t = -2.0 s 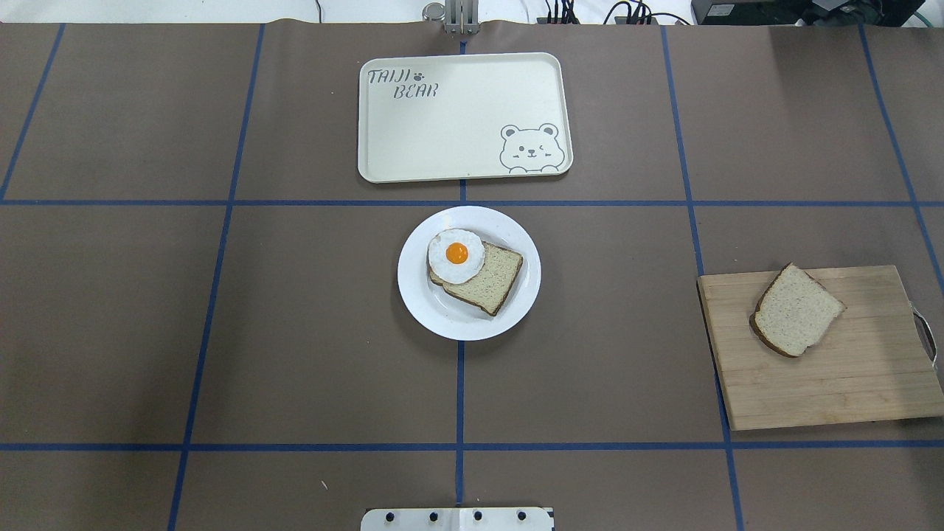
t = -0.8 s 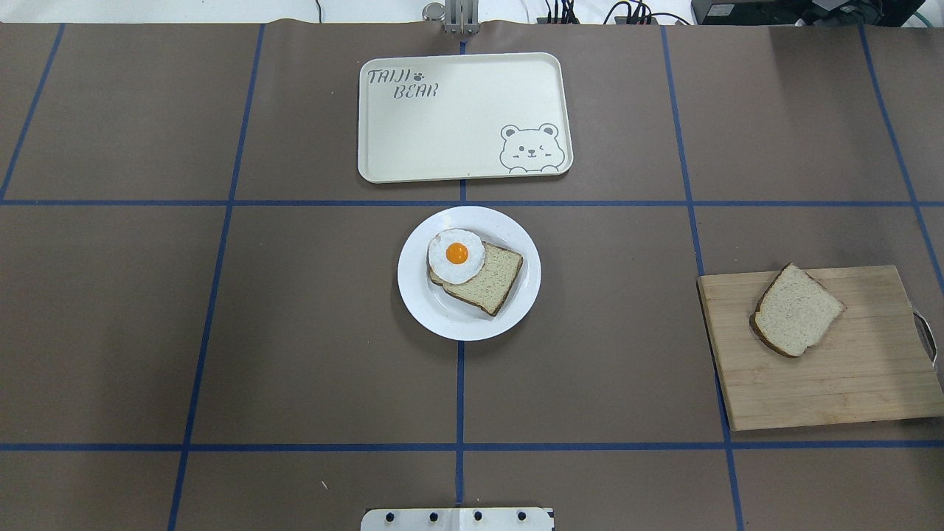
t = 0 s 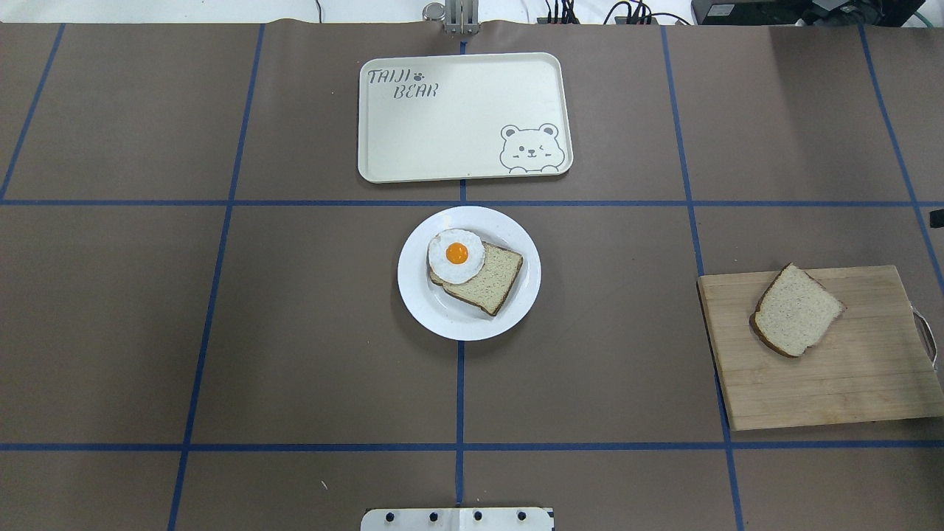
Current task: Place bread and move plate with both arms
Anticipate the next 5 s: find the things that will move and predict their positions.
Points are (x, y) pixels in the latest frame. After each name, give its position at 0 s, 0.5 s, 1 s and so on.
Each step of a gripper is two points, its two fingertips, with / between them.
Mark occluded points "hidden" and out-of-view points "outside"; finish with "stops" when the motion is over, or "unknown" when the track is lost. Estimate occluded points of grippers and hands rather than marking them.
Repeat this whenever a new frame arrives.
plain bread slice: (797, 310) (797, 310) (797, 310) (797, 310) (797, 311) (797, 316) (797, 321) (793, 313) (786, 296) (777, 276) (683, 233)
robot's right gripper: (929, 221)/outside (839, 258)/(885, 272) (817, 292)/(856, 304) (818, 303)/(845, 311) (814, 308)/(839, 315) (817, 313)/(830, 316) (827, 318)/(828, 318) (831, 313)/(833, 313) (830, 285)/(831, 286) (812, 245)/(813, 245) (708, 188)/(709, 189)

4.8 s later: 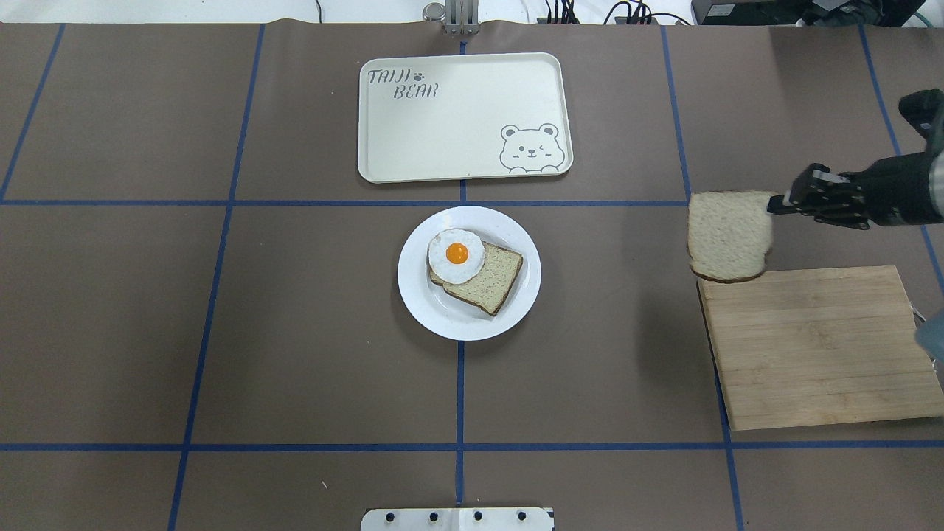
plain bread slice: (730, 236) (632, 229) (534, 222) (483, 226) (466, 244) (461, 263) stops
robot's left gripper: outside outside outside outside outside outside outside outside (140, 208)/(179, 201) (269, 278)/(305, 260) (351, 314)/(383, 291)
robot's right gripper: (768, 209)/(769, 210) (636, 184)/(637, 185) (560, 208)/(561, 209) (518, 229)/(519, 229) (496, 256)/(496, 257) (493, 267)/(503, 282) (526, 181)/(568, 224) (657, 112)/(718, 131) (848, 109)/(915, 104) outside outside

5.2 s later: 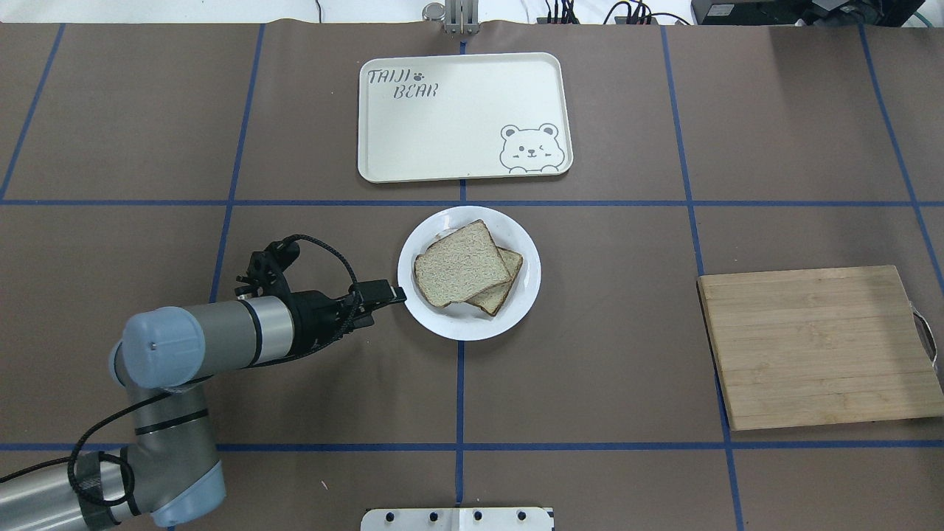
plain bread slice: (462, 264) (462, 264) (462, 264) (463, 263) (471, 256) (483, 246) (468, 178) (457, 121) (460, 95) stops
round white plate: (469, 273) (469, 273) (469, 273) (471, 272) (478, 264) (487, 253) (471, 185) (459, 128) (460, 102) stops
darker bread slice: (478, 274) (478, 274) (478, 274) (480, 273) (488, 267) (499, 258) (483, 188) (469, 130) (467, 103) stops
robot's left gripper: (373, 316)/(404, 294) (404, 317)/(421, 304) (422, 325)/(433, 316) (432, 324)/(442, 317) (442, 317)/(445, 315) (451, 307)/(453, 305) (448, 233)/(449, 231) (437, 152)/(438, 149) (449, 131)/(450, 129) (456, 143)/(461, 133) (405, 189)/(434, 153)

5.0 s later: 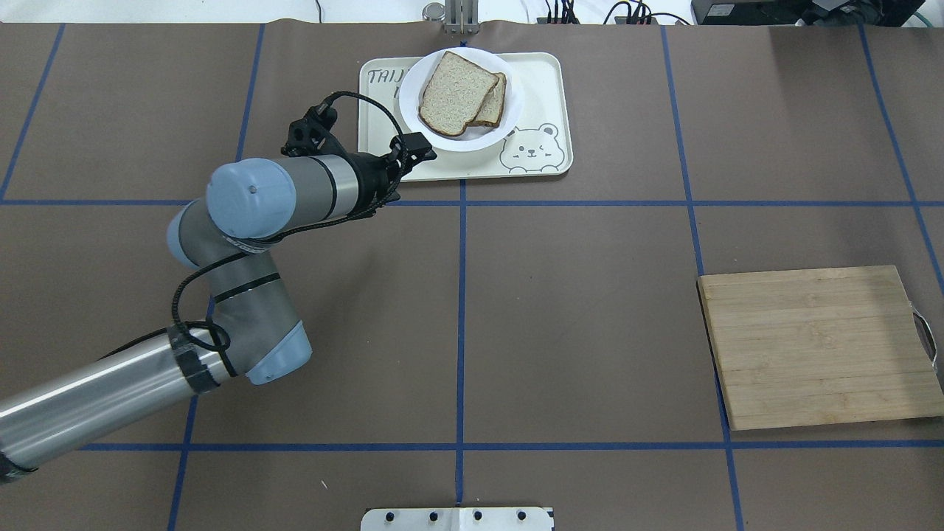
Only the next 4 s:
robot's left gripper: (399, 190)/(431, 155) (266, 192)/(325, 181) (42, 151)/(108, 171) outside outside outside outside outside outside

